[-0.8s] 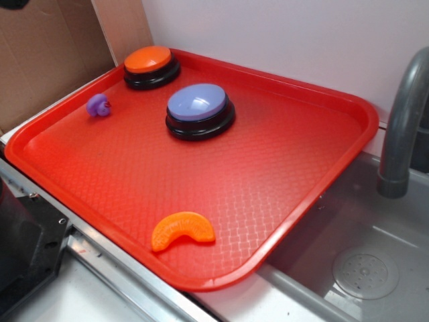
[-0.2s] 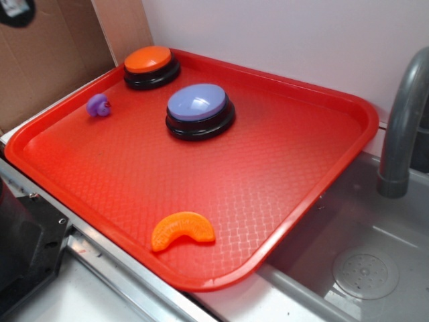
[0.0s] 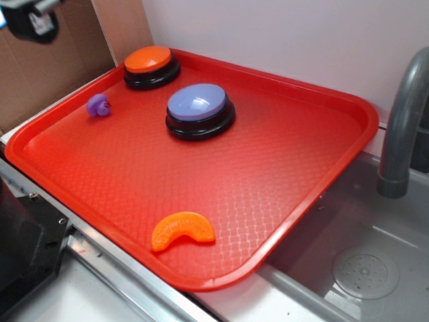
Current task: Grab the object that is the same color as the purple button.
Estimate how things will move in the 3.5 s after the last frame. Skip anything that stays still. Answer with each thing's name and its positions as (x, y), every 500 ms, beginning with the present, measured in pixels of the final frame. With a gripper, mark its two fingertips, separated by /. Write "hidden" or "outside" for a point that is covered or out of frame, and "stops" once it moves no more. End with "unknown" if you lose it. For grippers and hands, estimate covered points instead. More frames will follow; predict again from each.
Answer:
small purple rubber duck: (99, 106) (99, 106) (99, 106) (99, 106) (96, 105) (91, 98) (89, 87) (88, 78)
robot's right gripper: (4, 36)/(47, 45) (20, 73)/(72, 75) (41, 100)/(88, 91) (59, 112)/(102, 101) (74, 112)/(111, 103) (80, 116)/(105, 112) (85, 99)/(109, 98) (96, 94)/(116, 100)

